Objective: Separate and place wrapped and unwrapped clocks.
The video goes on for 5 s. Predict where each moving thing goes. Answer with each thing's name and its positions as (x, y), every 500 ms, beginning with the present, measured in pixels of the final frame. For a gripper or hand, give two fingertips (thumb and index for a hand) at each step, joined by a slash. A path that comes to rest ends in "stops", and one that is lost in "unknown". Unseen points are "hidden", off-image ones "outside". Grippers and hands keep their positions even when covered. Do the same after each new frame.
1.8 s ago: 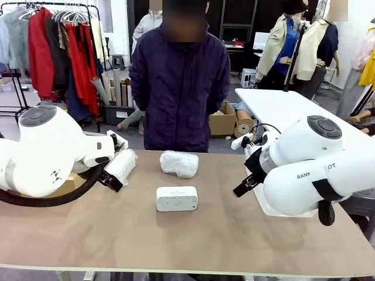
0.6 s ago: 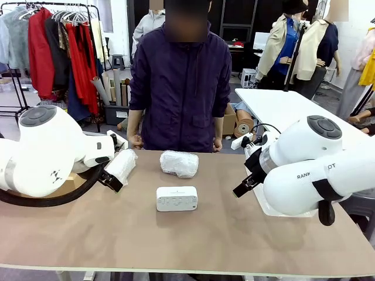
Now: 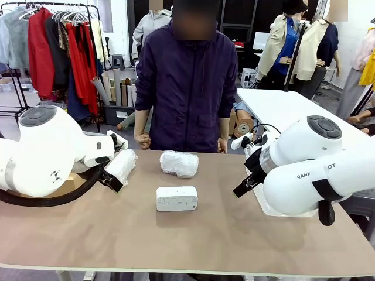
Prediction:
hand on the left: (149, 140)/(146, 145) (148, 149)/(145, 153) (153, 149)/(150, 155) (154, 149)/(151, 155) (152, 149)/(149, 155) (152, 149)/(149, 155) (152, 149)/(149, 155) (152, 149)/(149, 155) (152, 149)/(149, 155) (151, 149)/(148, 155) (148, 149)/(145, 155)
robot's left gripper: (119, 191)/(100, 178) (124, 198)/(106, 185) (118, 180)/(105, 168) (108, 162)/(104, 148) (95, 157)/(100, 140) (96, 156)/(101, 139) (88, 144)/(96, 128) (82, 126)/(92, 113) (82, 118)/(90, 105) (90, 120)/(96, 107) (93, 121)/(99, 108)
robot's right gripper: (254, 181)/(236, 194) (249, 183)/(231, 196) (243, 174)/(229, 186) (242, 151)/(234, 162) (240, 140)/(238, 152) (240, 138)/(239, 151) (239, 131)/(241, 144) (243, 118)/(249, 129) (246, 114)/(252, 124) (251, 117)/(258, 126) (253, 119)/(260, 128)

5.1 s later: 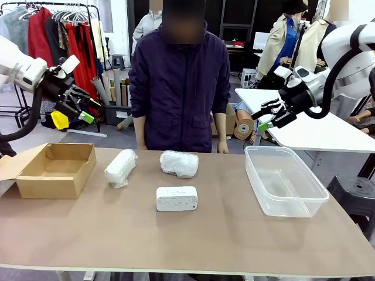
hand on the right: (219, 152)/(223, 156) (214, 141)/(218, 139) (205, 140)/(208, 141) (191, 156)/(193, 169) (190, 156)/(192, 170) (190, 155)/(193, 170) stops
robot's right gripper: (253, 119)/(260, 128) (253, 119)/(260, 129) (253, 119)/(260, 129) (253, 119)/(260, 129) (253, 119)/(260, 129) (253, 119)/(260, 129) (253, 119)/(260, 129) (252, 119)/(259, 129) (233, 115)/(238, 124) (204, 121)/(205, 134) (194, 145)/(195, 160)

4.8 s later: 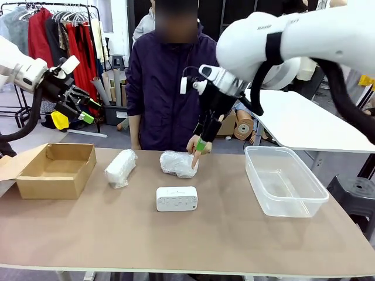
robot's right gripper: (197, 136)/(198, 150) (192, 155)/(194, 171) (191, 155)/(193, 171) (189, 159)/(191, 174) (178, 166)/(180, 183) (176, 173)/(178, 190) (180, 182)/(182, 198) (179, 184)/(180, 200) (180, 185)/(181, 202) (178, 187)/(179, 204) (175, 194)/(177, 205)

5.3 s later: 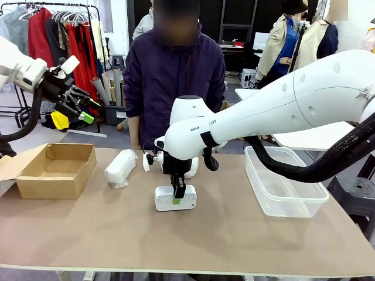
white unwrapped clock: (175, 198) (170, 187) (172, 152) (180, 122) (184, 105) (184, 106) (184, 105) (184, 106) (212, 106) (249, 111) (287, 115)
hand on the left: (141, 150)/(139, 156) (142, 150)/(140, 156) (148, 149)/(145, 155) (154, 148)/(151, 154) (157, 147)/(154, 154) (157, 146)/(154, 153) (158, 147)/(155, 153) stops
hand on the right: outside outside (213, 153)/(214, 158) (218, 153)/(220, 158) (221, 152)/(222, 157) (220, 152)/(222, 157) (222, 152)/(223, 157) (223, 152)/(224, 157) stops
robot's right gripper: (174, 196)/(176, 205) (168, 184)/(170, 193) (170, 150)/(171, 158) (182, 110)/(183, 118) (182, 102)/(184, 110) (182, 103)/(184, 111) (182, 103)/(184, 111) (183, 103)/(184, 111) (213, 101)/(212, 106) (259, 104)/(251, 108) (290, 112)/(278, 115)

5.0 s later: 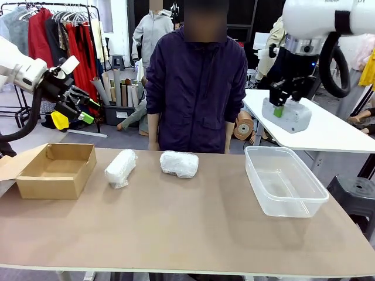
white unwrapped clock: (287, 115) (289, 117) (289, 117) (294, 133) (298, 148) (300, 158) (300, 160) (293, 165) (287, 173) (283, 182) (282, 187)
robot's right gripper: (290, 112)/(278, 115) (292, 113)/(280, 117) (293, 114)/(280, 117) (297, 122)/(284, 123) (304, 145)/(291, 145) (304, 157)/(291, 157) (303, 158)/(291, 158) (298, 163)/(285, 162) (290, 172)/(278, 171) (287, 181)/(275, 180) (287, 185)/(275, 184)

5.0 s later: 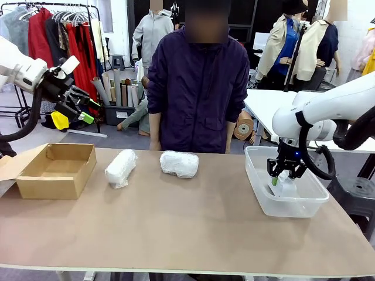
robot's right gripper: (287, 185)/(275, 184) (293, 183)/(272, 181) (299, 173)/(276, 172) (302, 169)/(279, 168) (302, 170)/(278, 169) (302, 170)/(278, 169) (290, 163)/(270, 166) (271, 140)/(262, 147) (258, 128)/(258, 134) (267, 110)/(272, 118) (267, 108)/(272, 117)

